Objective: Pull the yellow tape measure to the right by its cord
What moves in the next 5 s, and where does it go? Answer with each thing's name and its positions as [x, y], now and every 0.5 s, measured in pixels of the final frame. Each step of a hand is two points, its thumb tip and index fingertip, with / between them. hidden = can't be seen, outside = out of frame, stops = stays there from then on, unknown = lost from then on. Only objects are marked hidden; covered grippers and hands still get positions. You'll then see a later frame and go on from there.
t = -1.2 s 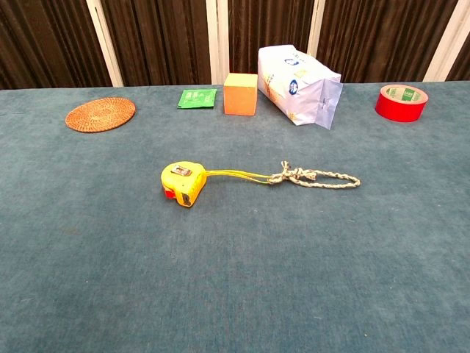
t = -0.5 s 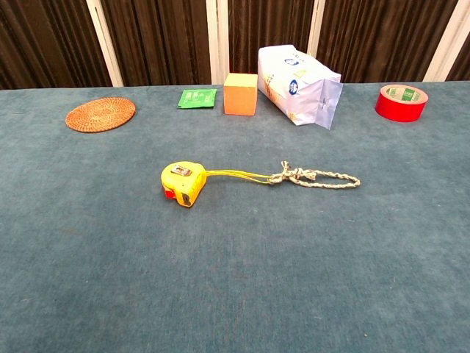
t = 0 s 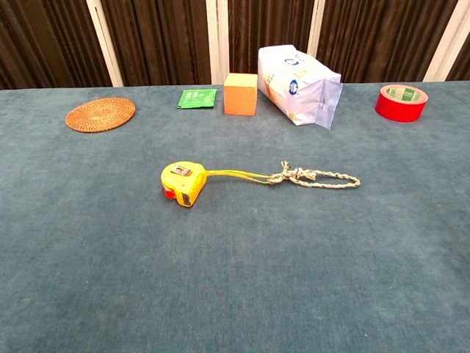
yellow tape measure: [184, 182] [184, 182] [184, 182] [184, 182] [184, 182] [184, 182] [184, 182] [184, 182] [184, 182] [190, 182] [238, 184]
braided cord loop: [313, 177] [313, 177] [313, 177] [313, 177] [313, 177] [313, 177] [313, 177] [313, 177] [313, 176] [329, 170] [378, 151]
white and black robot hand: outside [389, 166]/[367, 128] [330, 178]/[321, 160] [327, 183]/[322, 172] [334, 189]/[332, 181] [340, 188]/[341, 182] [344, 189]/[345, 184] [344, 190]/[346, 184] [345, 187]/[348, 182] [366, 173]/[370, 167] [419, 146]/[423, 141]

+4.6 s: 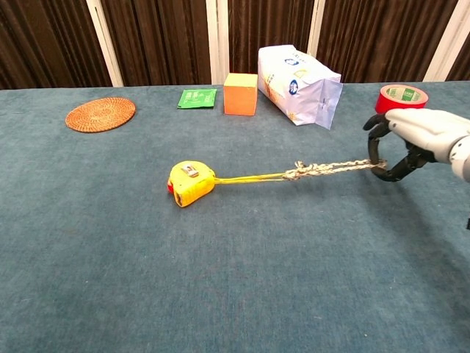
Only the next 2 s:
yellow tape measure: [191, 182] [250, 184] [327, 179] [398, 172] [417, 171]
braided cord loop: [333, 168] [389, 147] [452, 129] hidden hidden
white and black robot hand: [372, 169]/[375, 164] [430, 140]/[435, 135] outside outside outside

